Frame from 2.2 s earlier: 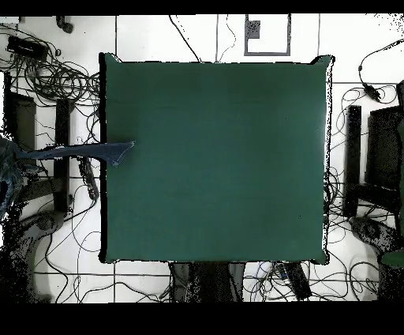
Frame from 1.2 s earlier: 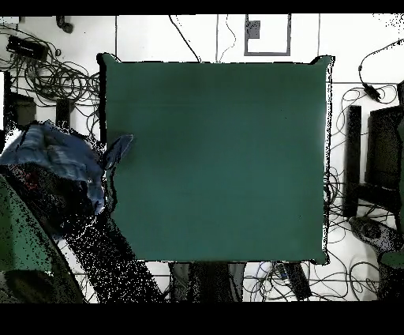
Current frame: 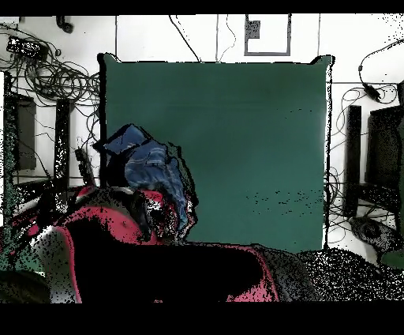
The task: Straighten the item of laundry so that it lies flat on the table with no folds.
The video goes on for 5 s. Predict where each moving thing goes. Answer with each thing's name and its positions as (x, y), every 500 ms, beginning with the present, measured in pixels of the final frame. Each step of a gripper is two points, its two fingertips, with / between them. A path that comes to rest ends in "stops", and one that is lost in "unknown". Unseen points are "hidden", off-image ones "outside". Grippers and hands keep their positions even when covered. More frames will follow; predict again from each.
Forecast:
blue denim jeans: (145, 176) (193, 177) (250, 183) (269, 177) (280, 168) (279, 159) (274, 154) (277, 154) (279, 153) stops
gripper: (131, 187)/(131, 187) (200, 193)/(200, 193) (275, 195)/(275, 195) (322, 191)/(322, 191) (343, 170)/(343, 170) (342, 152)/(342, 152) (328, 148)/(328, 148) (337, 154)/(337, 154) (347, 153)/(347, 153) (344, 151)/(344, 151) (345, 147)/(346, 146)

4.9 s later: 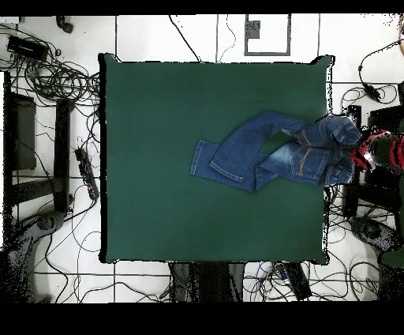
gripper: (345, 147)/(346, 146) (341, 149)/(350, 140) (338, 146)/(347, 136) (338, 131)/(349, 120) (324, 105)/(337, 92) (319, 97)/(334, 83) (308, 103)/(324, 91) (286, 100)/(302, 89) (271, 95)/(287, 85) (263, 90)/(280, 80) (259, 92)/(275, 83)

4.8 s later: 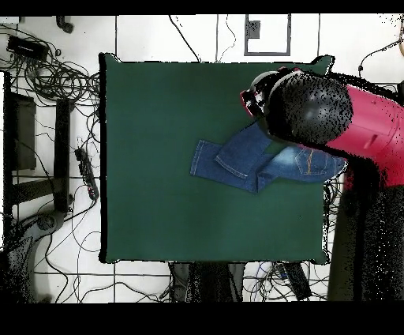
gripper: (260, 91)/(277, 81) (257, 92)/(274, 83) (256, 95)/(271, 87) (250, 111)/(264, 103) (240, 132)/(252, 125) (236, 142)/(248, 135) (233, 132)/(245, 126) (222, 128)/(234, 122) (208, 129)/(220, 122) (192, 134)/(203, 126) (191, 145)/(200, 137)

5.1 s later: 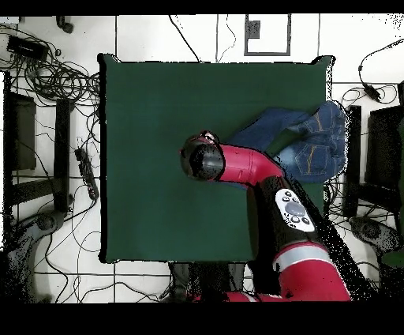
gripper: (191, 146)/(201, 138) (201, 154)/(211, 147) (207, 154)/(216, 147) (209, 157)/(218, 150) (209, 155)/(219, 149) (209, 155)/(219, 148) (209, 154)/(218, 147) (216, 147)/(216, 147) (216, 147)/(216, 147) (211, 145)/(211, 145) (199, 139)/(199, 139)

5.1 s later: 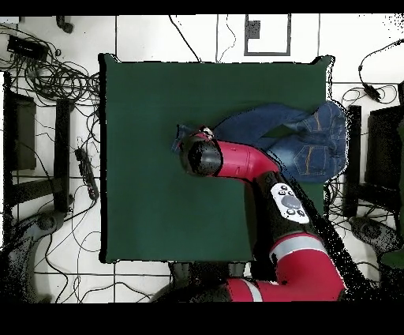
gripper: (194, 136)/(194, 136) (190, 133)/(190, 133) (188, 130)/(188, 130) (187, 126)/(187, 126) (175, 126)/(185, 118) (173, 123)/(183, 115) (193, 114)/(204, 106) (216, 120)/(228, 113) (225, 123)/(237, 116) (227, 127)/(239, 121) (227, 134)/(238, 128)

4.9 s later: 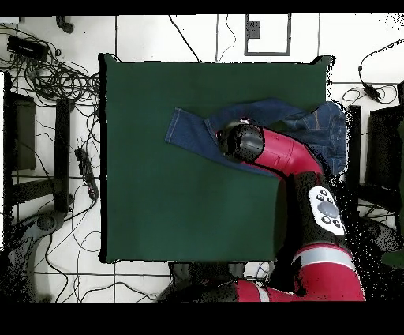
blue denim jeans: (268, 137) (268, 137) (268, 137) (268, 137) (268, 137) (268, 137) (268, 137) (267, 134) (266, 129) stops
gripper: (227, 132)/(238, 126) (226, 137)/(236, 132) (226, 137)/(237, 132) (226, 137)/(237, 132) (231, 133)/(231, 133) (231, 132)/(231, 132) (231, 132)/(231, 132) (229, 117)/(229, 117) (231, 99)/(231, 99) (226, 87)/(226, 87) (220, 75)/(220, 75)

